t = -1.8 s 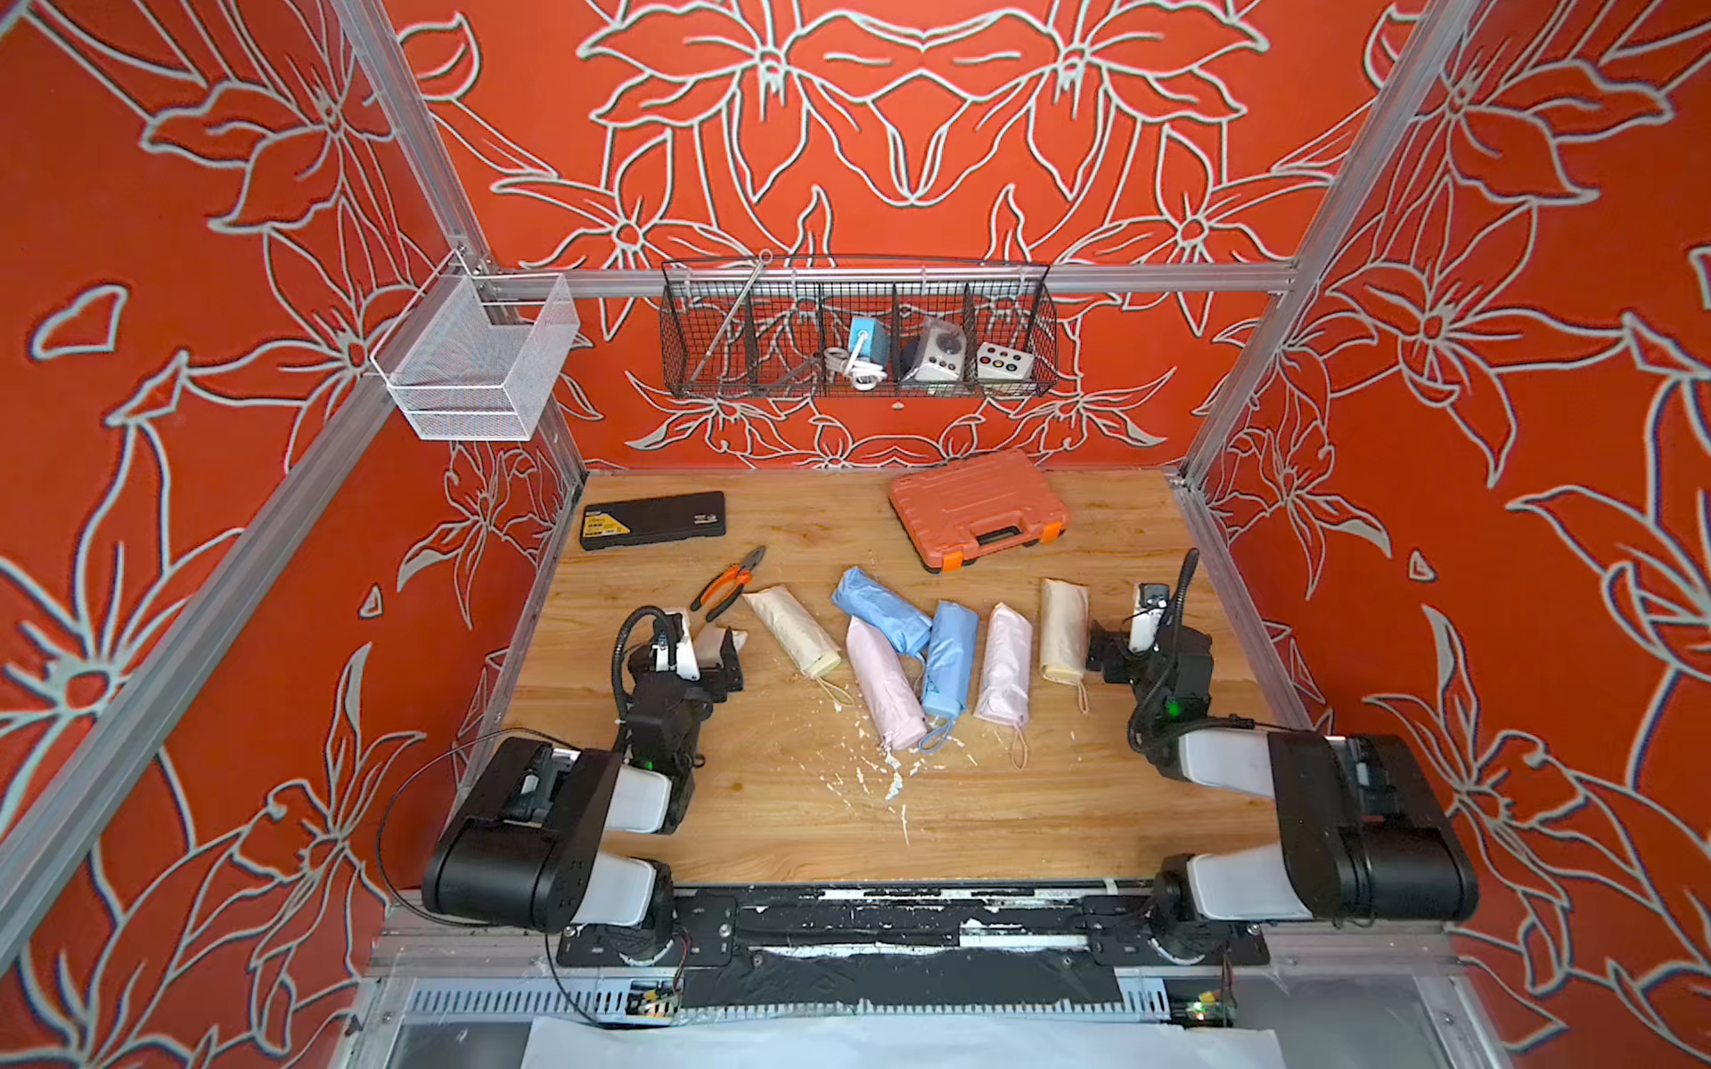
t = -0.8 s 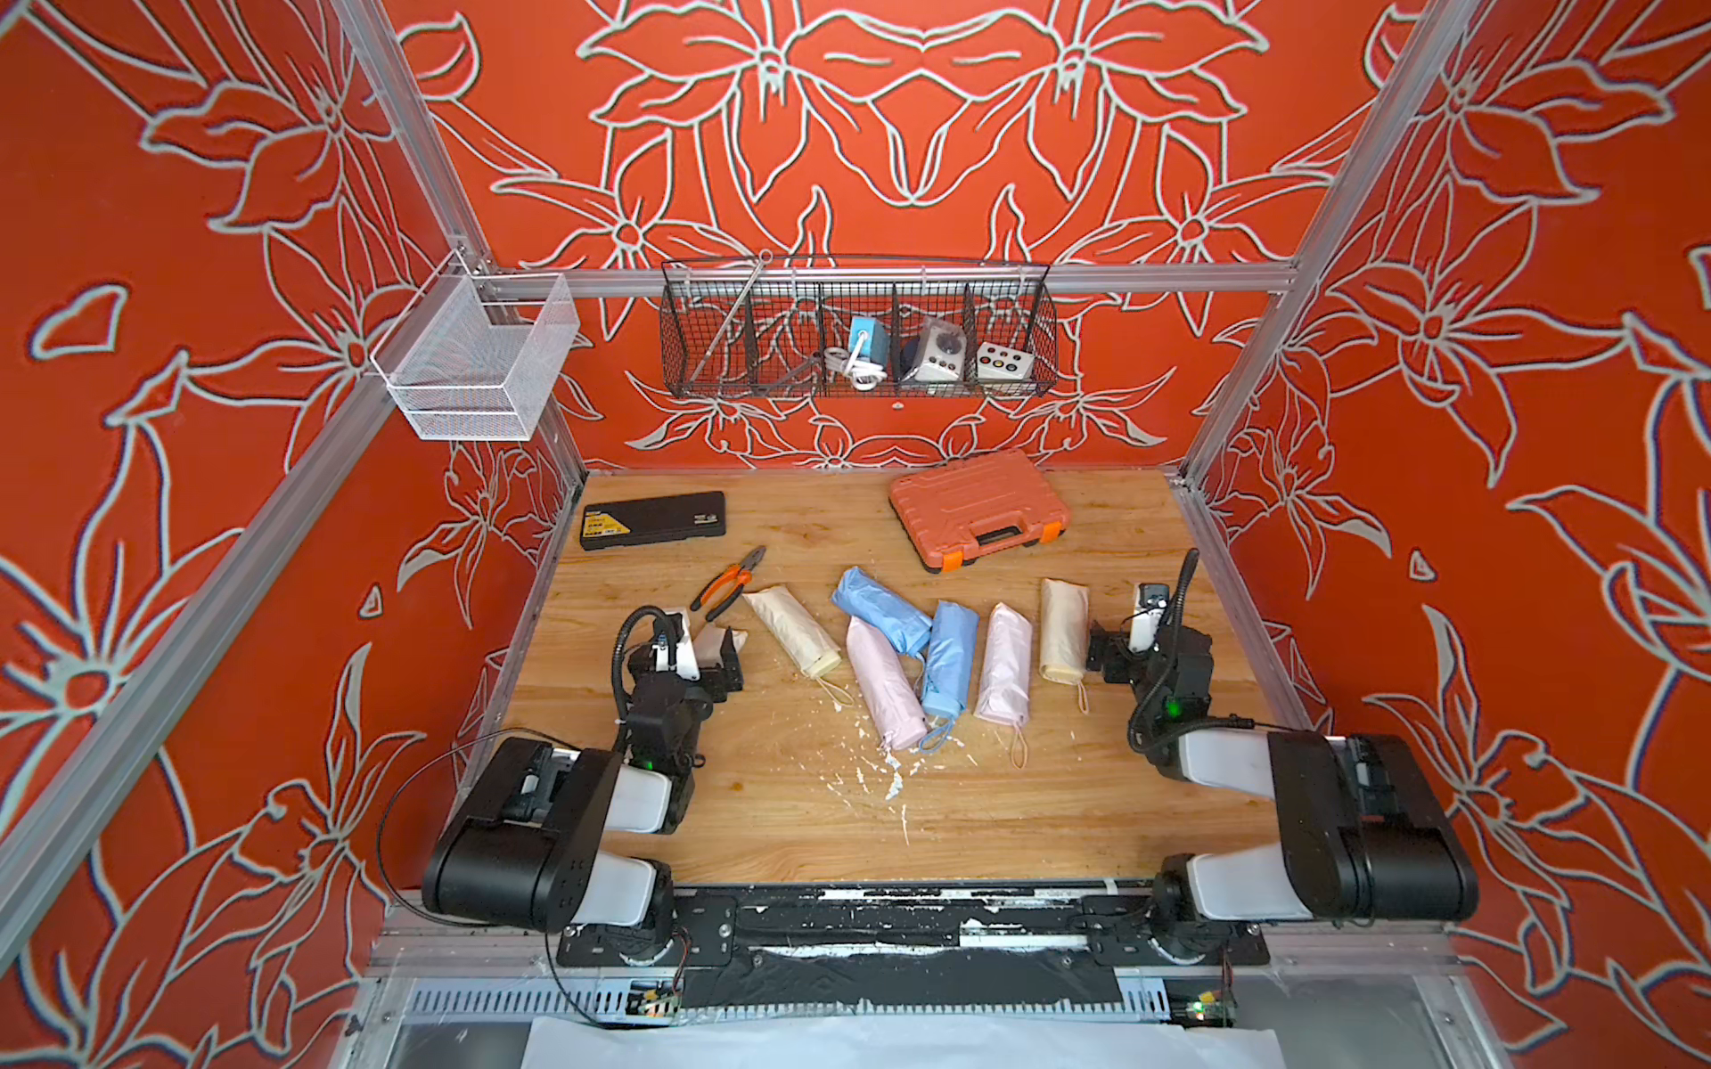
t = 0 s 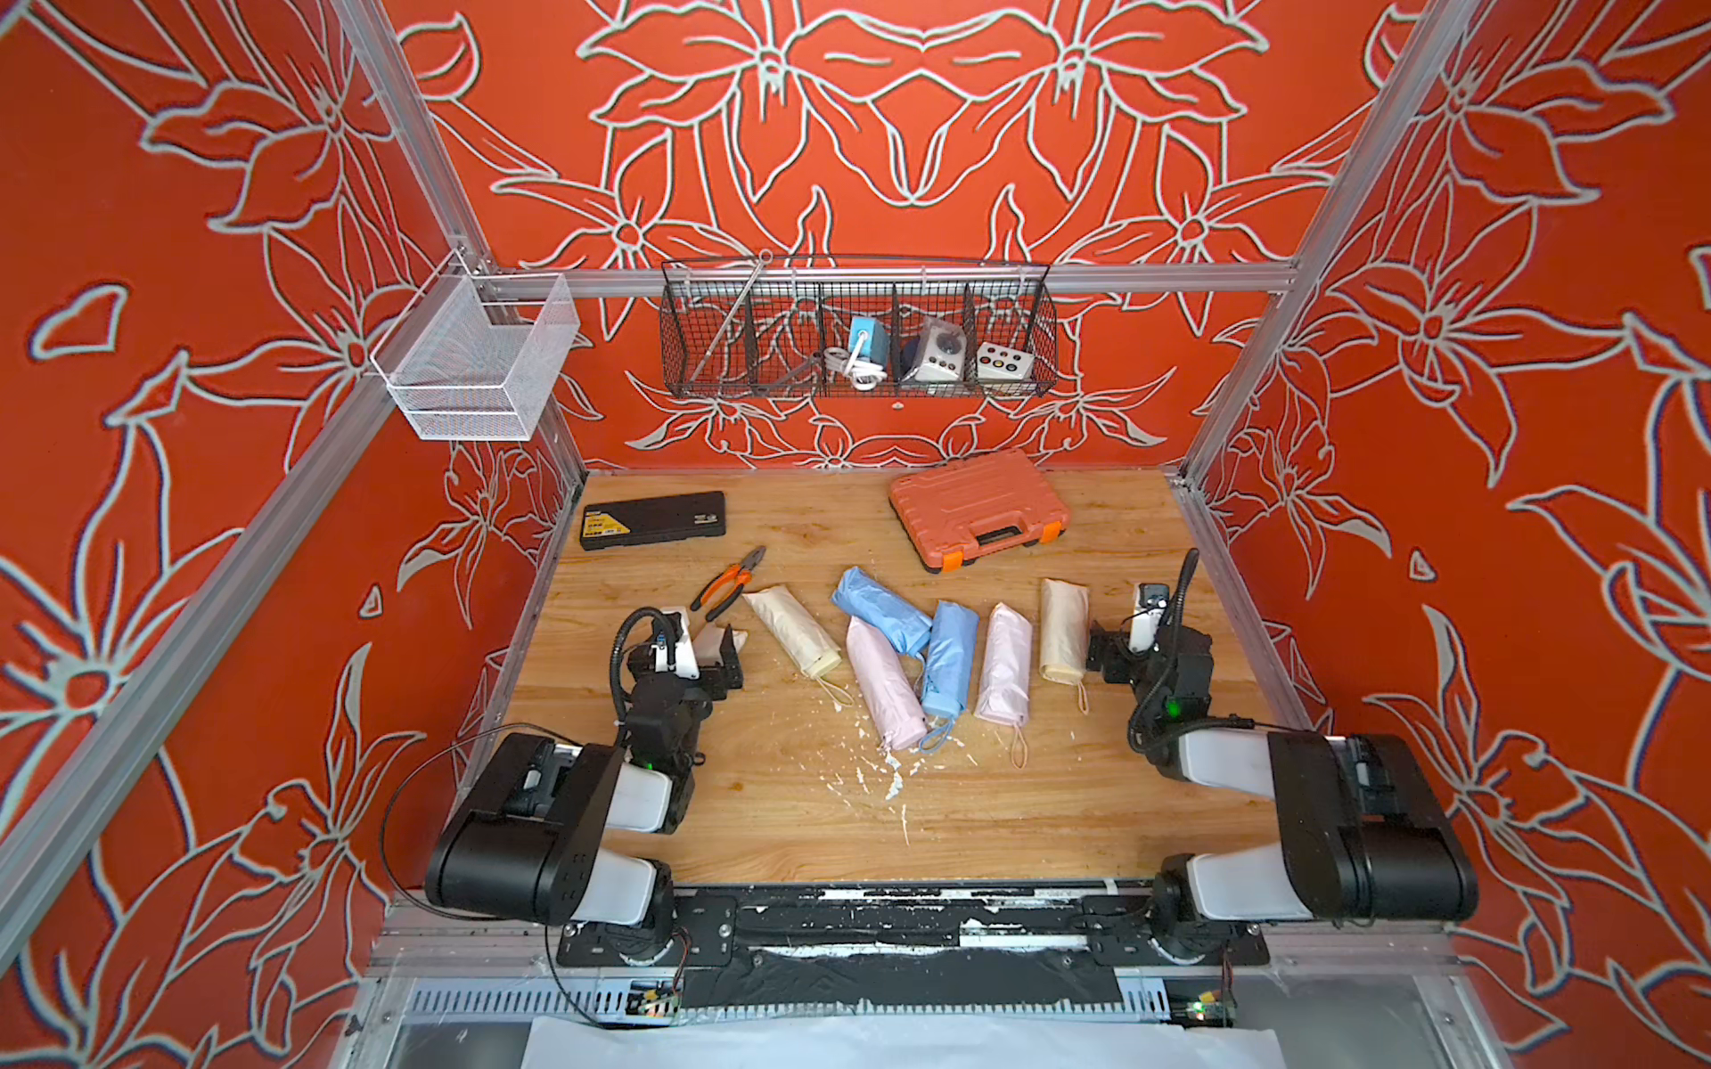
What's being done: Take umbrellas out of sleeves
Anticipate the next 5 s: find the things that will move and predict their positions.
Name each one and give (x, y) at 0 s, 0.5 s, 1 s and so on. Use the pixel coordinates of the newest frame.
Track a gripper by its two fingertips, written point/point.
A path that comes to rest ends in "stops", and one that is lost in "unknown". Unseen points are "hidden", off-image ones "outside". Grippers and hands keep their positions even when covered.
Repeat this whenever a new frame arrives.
beige umbrella sleeve: (1064, 631) (1064, 631) (1064, 631) (1064, 631) (1064, 631) (1064, 631) (1064, 631) (1066, 631) (1070, 629) (1067, 615) (1024, 607)
beige folded umbrella: (1064, 633) (1064, 633) (1064, 633) (1064, 633) (1064, 633) (1064, 633) (1064, 633) (1066, 633) (1070, 632) (1067, 618) (1024, 611)
robot's left gripper: (663, 631)/(728, 628) (649, 575)/(715, 563) (692, 588)/(752, 572) (783, 624)/(838, 618) (832, 658)/(886, 661) (821, 665)/(876, 664) (813, 669)/(870, 670) (813, 669)/(870, 669) (815, 670)/(872, 671) (820, 670)/(875, 669) (839, 662)/(889, 661)
robot's right gripper: (1095, 623)/(1161, 625) (1126, 595)/(1197, 607) (1106, 568)/(1170, 590) (1057, 556)/(1119, 571) (1048, 637)/(1109, 650) (1048, 629)/(1106, 637) (1042, 624)/(1095, 633) (1048, 631)/(1084, 636) (1054, 633)/(1083, 637) (1057, 616)/(1086, 620) (1009, 610)/(1035, 610)

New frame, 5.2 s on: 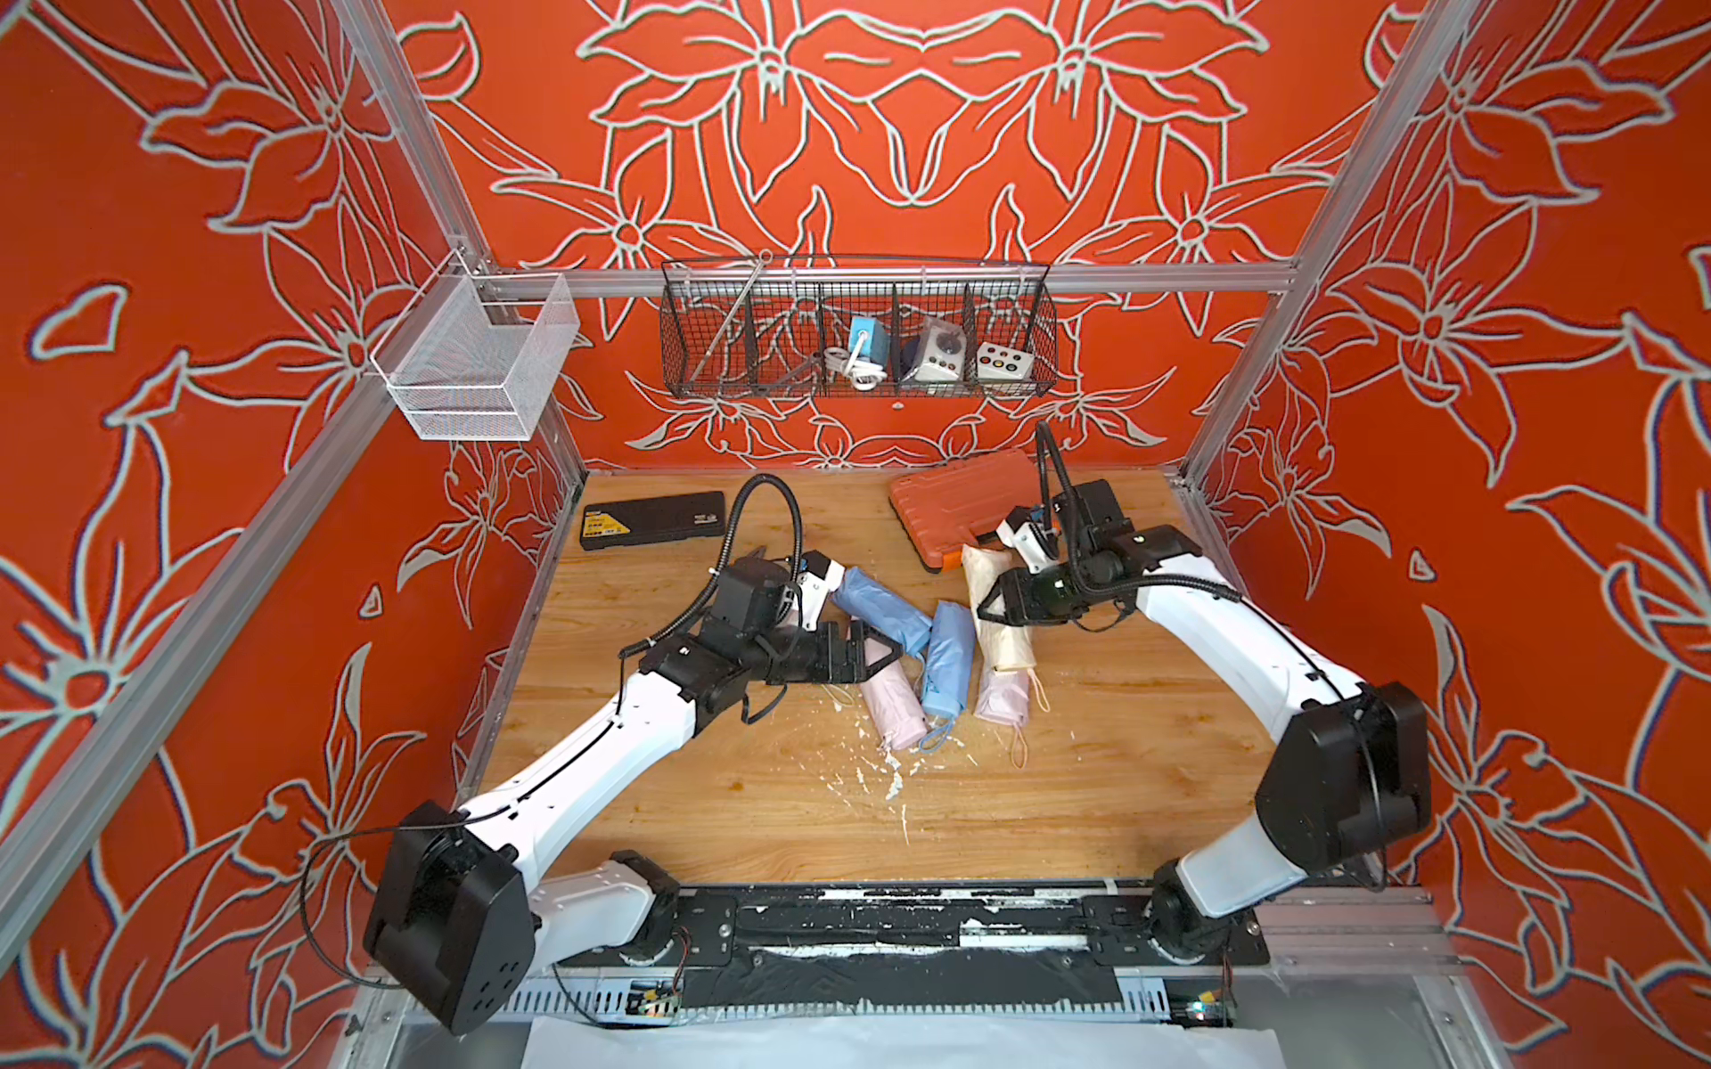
beige umbrella sleeve: (997, 607) (947, 628) (916, 641) (906, 642) (900, 644) (888, 644) (891, 615) (889, 590) (881, 579) stops
beige folded umbrella: (997, 612) (950, 633) (918, 647) (908, 647) (903, 649) (891, 649) (894, 618) (893, 592) (887, 582) stops
robot's left gripper: (854, 653)/(900, 650) (887, 609)/(924, 602) (873, 600)/(912, 590) (871, 598)/(905, 586) (881, 598)/(895, 592) (870, 610)/(881, 601) (867, 585)/(870, 572) (859, 561)/(859, 549) (852, 552)/(852, 540) (846, 559)/(846, 548) (839, 559)/(839, 547)
robot's right gripper: (980, 613)/(1003, 613) (932, 632)/(951, 629) (895, 642)/(911, 638) (880, 640)/(897, 634) (877, 643)/(896, 636) (886, 618)/(923, 607) (966, 586)/(989, 605) (959, 581)/(970, 605) (941, 603)/(952, 628) (926, 598)/(936, 619) (921, 596)/(930, 619)

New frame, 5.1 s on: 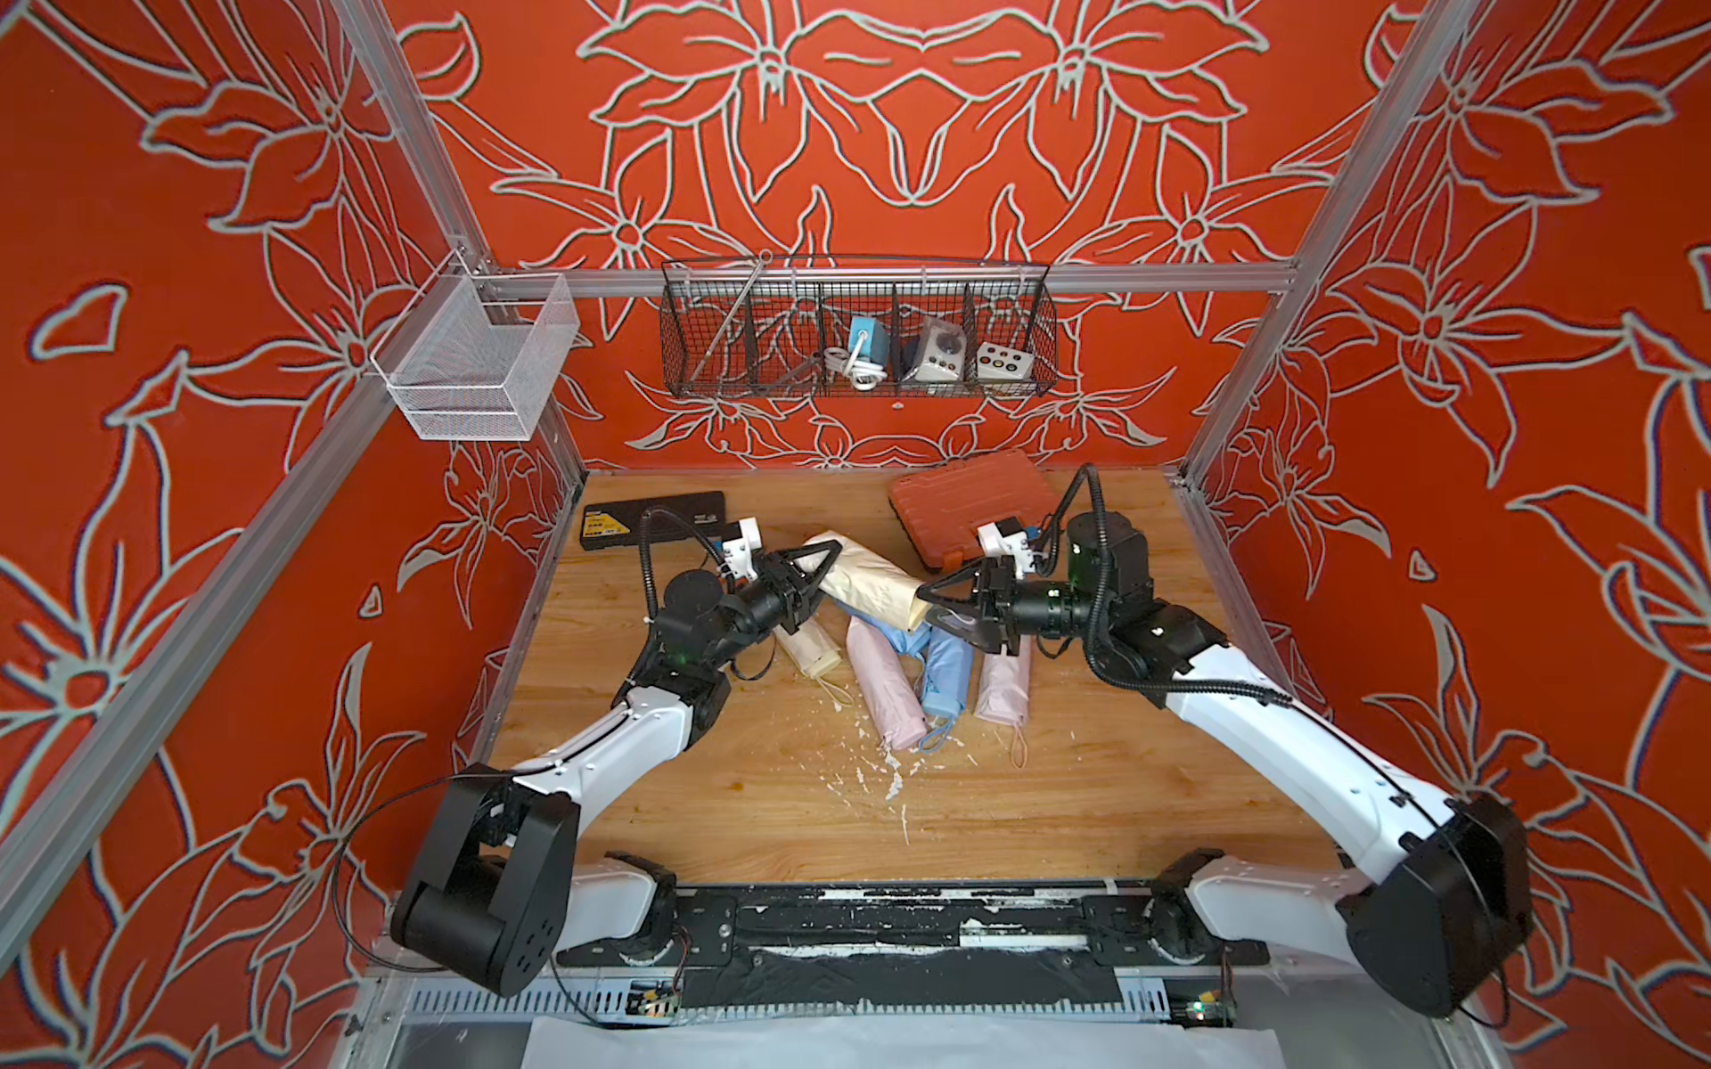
beige umbrella sleeve: (872, 583) (869, 583) (866, 583) (863, 582) (853, 580) (853, 580) (853, 580) (853, 580) (858, 585) (886, 595) (896, 614)
beige folded umbrella: (877, 585) (874, 585) (872, 585) (869, 585) (858, 583) (858, 583) (858, 583) (858, 583) (864, 588) (896, 596) (906, 614)
robot's left gripper: (838, 557)/(838, 546) (835, 552)/(835, 541) (834, 561)/(834, 550) (832, 559)/(832, 548) (821, 557)/(820, 546) (822, 563)/(821, 551) (823, 562)/(822, 551) (822, 558)/(820, 547) (821, 587)/(823, 548) (811, 608)/(833, 590) (823, 631)/(832, 622)
robot's right gripper: (918, 593)/(926, 616) (917, 598)/(924, 620) (912, 594)/(919, 615) (904, 595)/(911, 616) (895, 581)/(902, 605) (894, 591)/(906, 616) (882, 573)/(894, 600) (883, 576)/(889, 592) (891, 579)/(898, 593) (931, 603)/(937, 613) (941, 605)/(947, 615)

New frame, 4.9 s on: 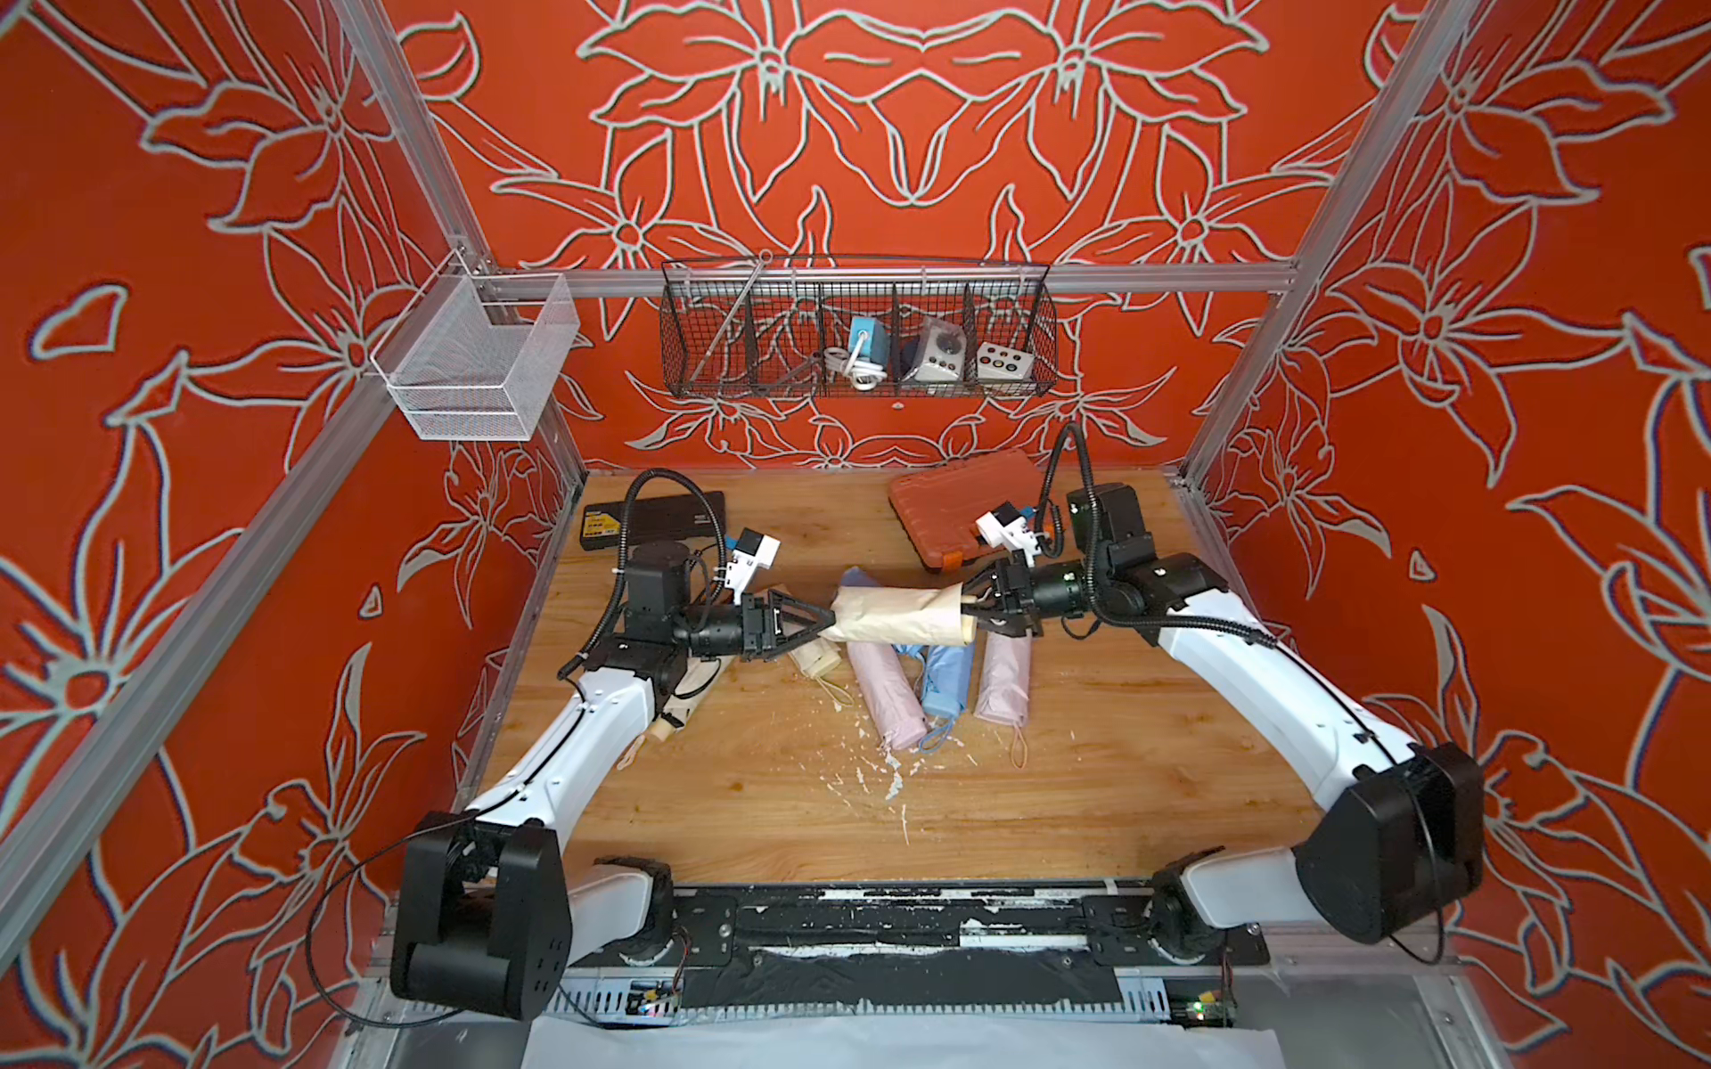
beige umbrella sleeve: (896, 615) (896, 611) (893, 607) (893, 607) (888, 607) (868, 608) (838, 607) (797, 601) (864, 621) (1020, 661) (1116, 683)
beige folded umbrella: (906, 615) (904, 611) (904, 609) (904, 609) (904, 609) (905, 612) (914, 614) (959, 607) (1026, 585) (1111, 587) (1134, 603)
robot's left gripper: (822, 630)/(832, 619) (826, 630)/(833, 622) (828, 629)/(833, 623) (830, 615)/(834, 610) (831, 616)/(833, 614) (821, 613)/(821, 612) (788, 599)/(789, 598) (748, 600)/(749, 599) (835, 596)/(836, 595) (1010, 636)/(1011, 636) (1079, 651)/(1080, 650)
robot's right gripper: (941, 604)/(947, 614) (940, 600)/(946, 611) (939, 595)/(944, 606) (938, 597)/(942, 607) (937, 597)/(942, 607) (938, 599)/(944, 609) (943, 604)/(950, 614) (988, 595)/(1000, 605) (1052, 578)/(1070, 587) (1133, 583)/(1153, 595) (1153, 592)/(1173, 605)

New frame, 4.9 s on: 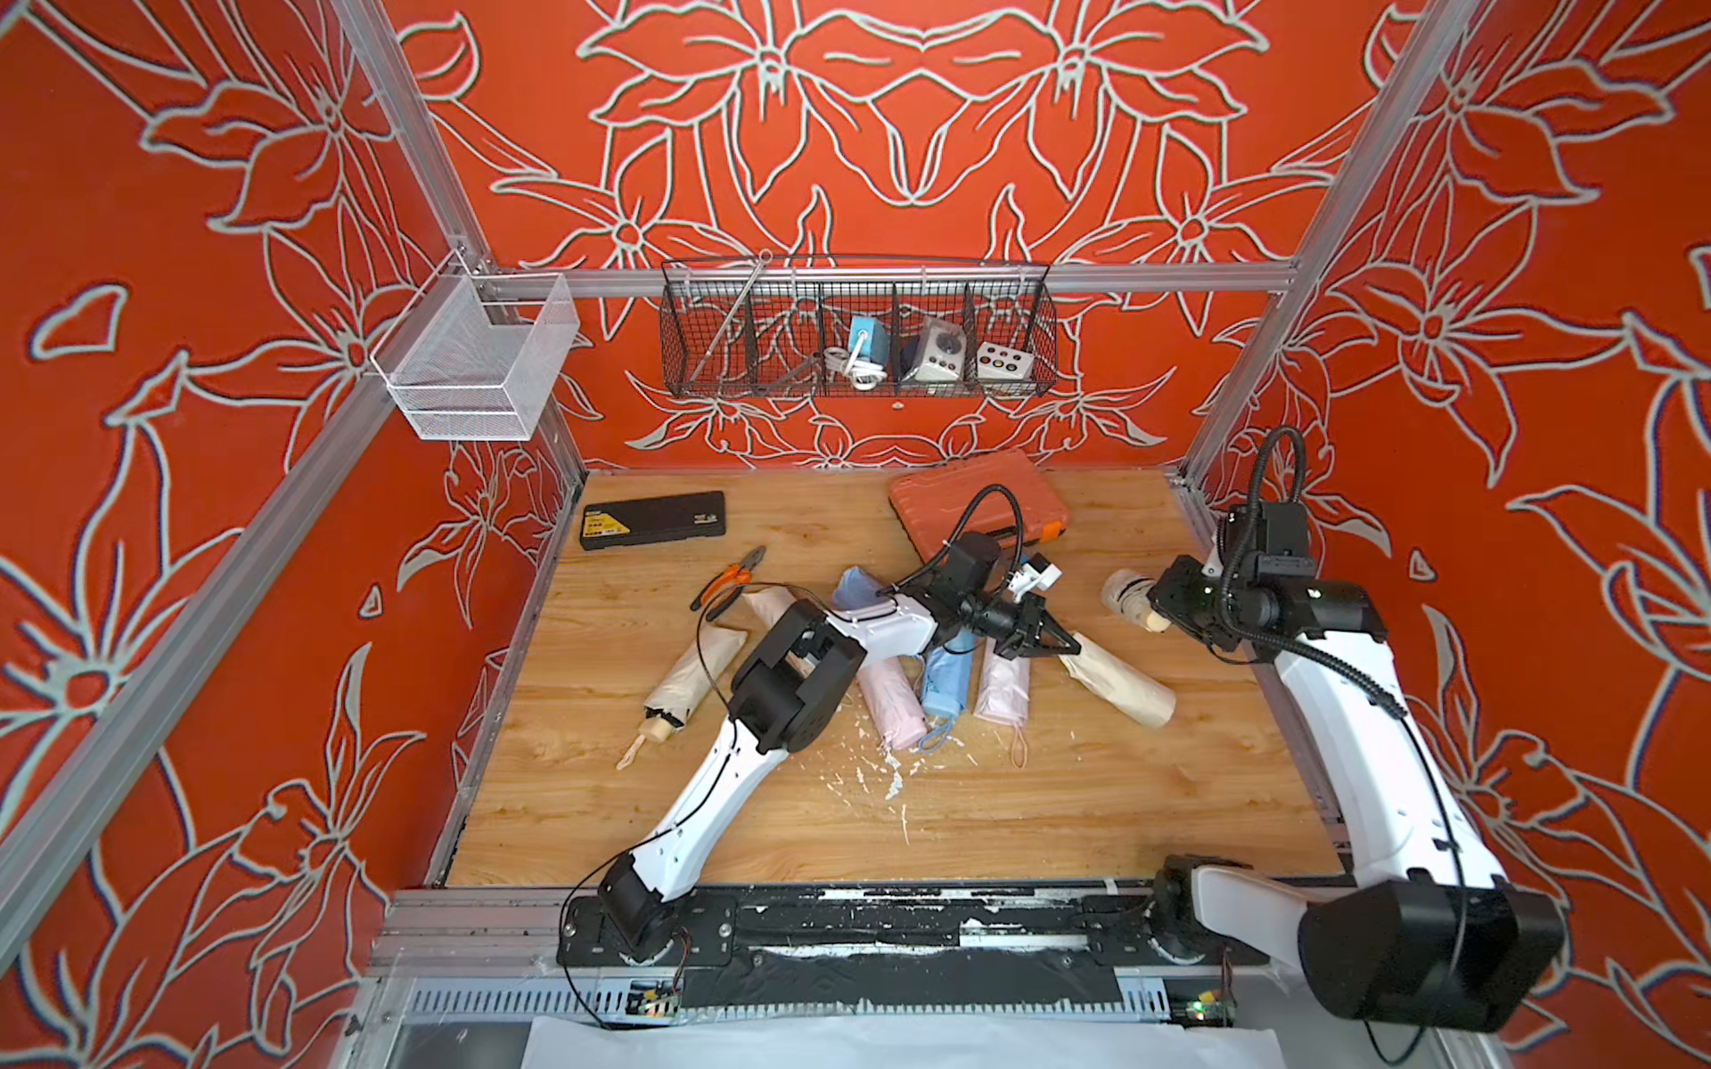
beige folded umbrella: (1136, 599) (1120, 631) (1091, 639) (1089, 644) (1105, 649) stops
robot's left gripper: (1079, 650)/(1080, 649) (1064, 654)/(1083, 642) (1026, 629)/(1058, 612) (1007, 651)/(1044, 641) (960, 660)/(1001, 659) (909, 661)/(955, 660) (856, 654)/(906, 653) (827, 682)/(876, 682) (816, 692)/(866, 690) stops
robot's right gripper: (1152, 592)/(1172, 606) (1138, 622)/(1157, 635) (1108, 634)/(1122, 649) (1108, 650)/(1119, 664) (1112, 667)/(1134, 687) (1143, 621)/(1196, 655) (1016, 650)/(1072, 660) (984, 673)/(1043, 677) (975, 667)/(1034, 667) (984, 669)/(1039, 665) (986, 671)/(1023, 668)

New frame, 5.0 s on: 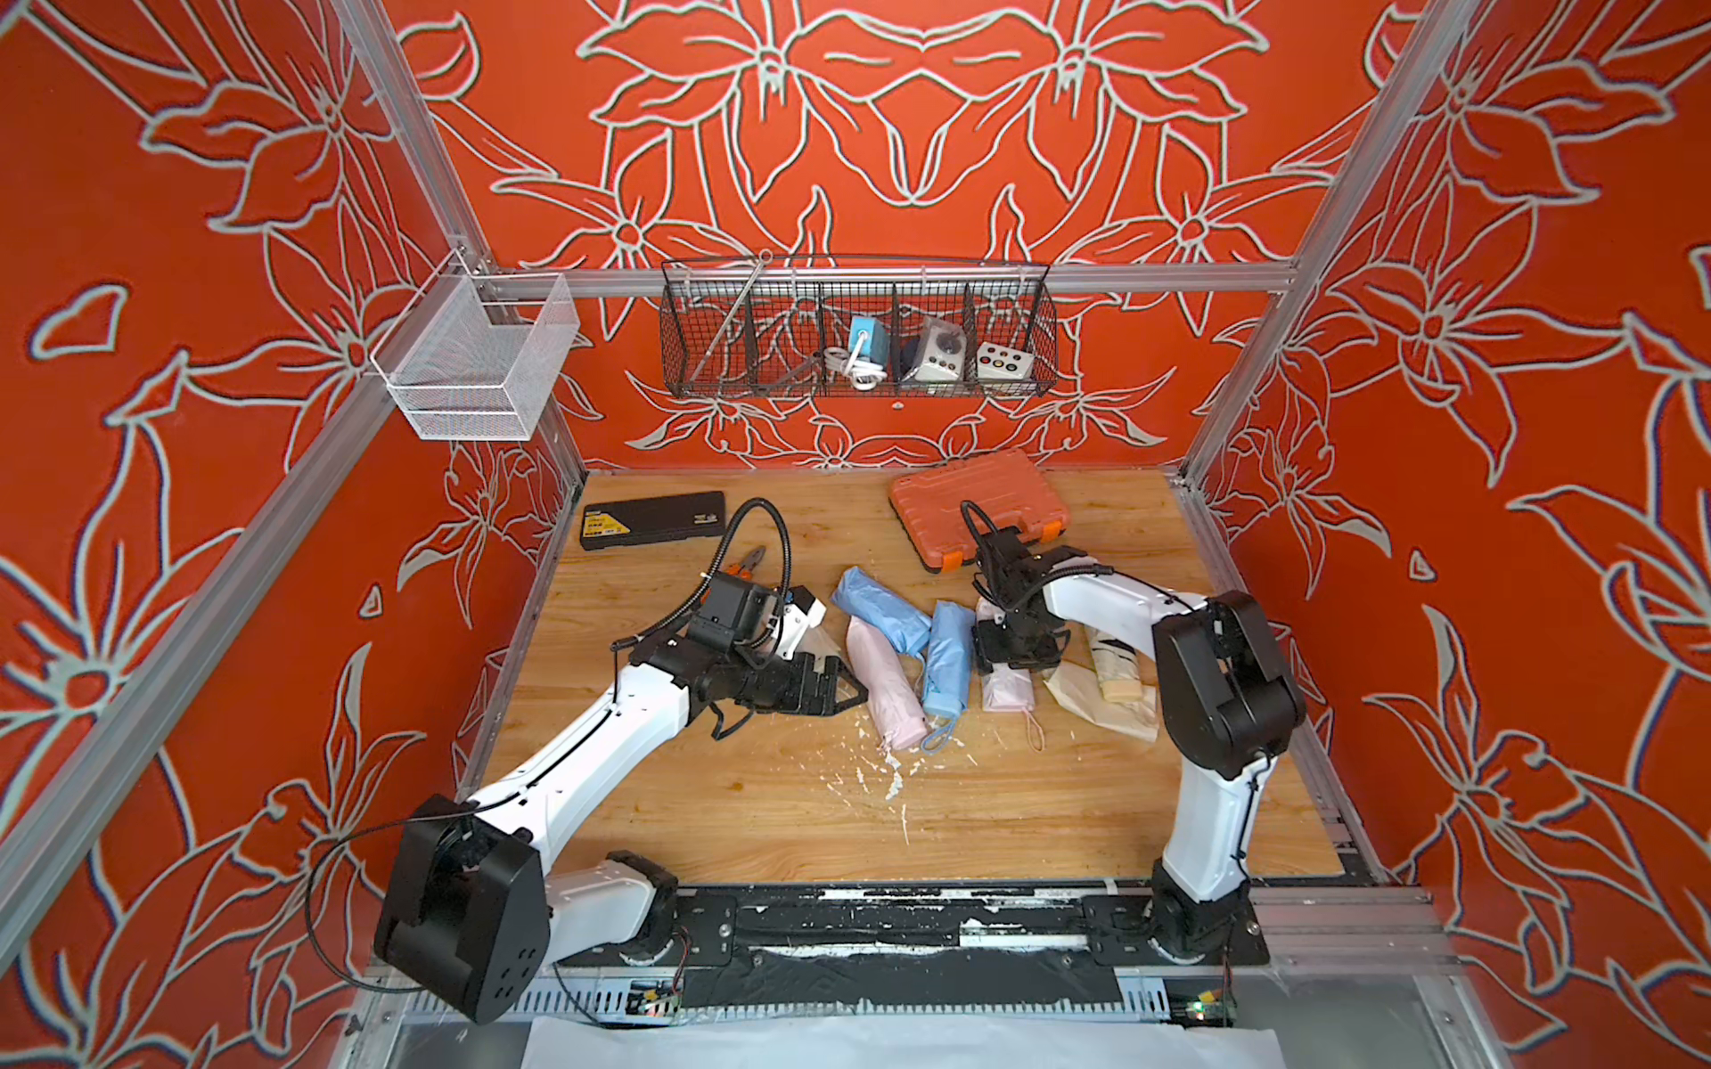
pink umbrella in sleeve: (1005, 655) (1005, 649) (1005, 617) (946, 620) (912, 641) (896, 655) (887, 657) (876, 647) (883, 618) (872, 575) (869, 575)
robot's left gripper: (816, 696)/(865, 696) (815, 694)/(862, 692) (828, 684)/(868, 677) (853, 636)/(885, 630) (861, 630)/(888, 622) (865, 625)/(887, 616) (866, 626)/(877, 620) (856, 618)/(865, 610) (860, 598)/(866, 585) (849, 571)/(849, 555) (845, 567)/(842, 550)
robot's right gripper: (983, 671)/(1026, 668) (992, 667)/(1019, 663) (991, 638)/(1018, 632) (936, 644)/(956, 631) (902, 666)/(920, 650) (882, 680)/(900, 664) (873, 680)/(891, 664) (896, 615)/(929, 603) (958, 571)/(986, 587) (962, 554)/(983, 577) (977, 560)/(989, 584)

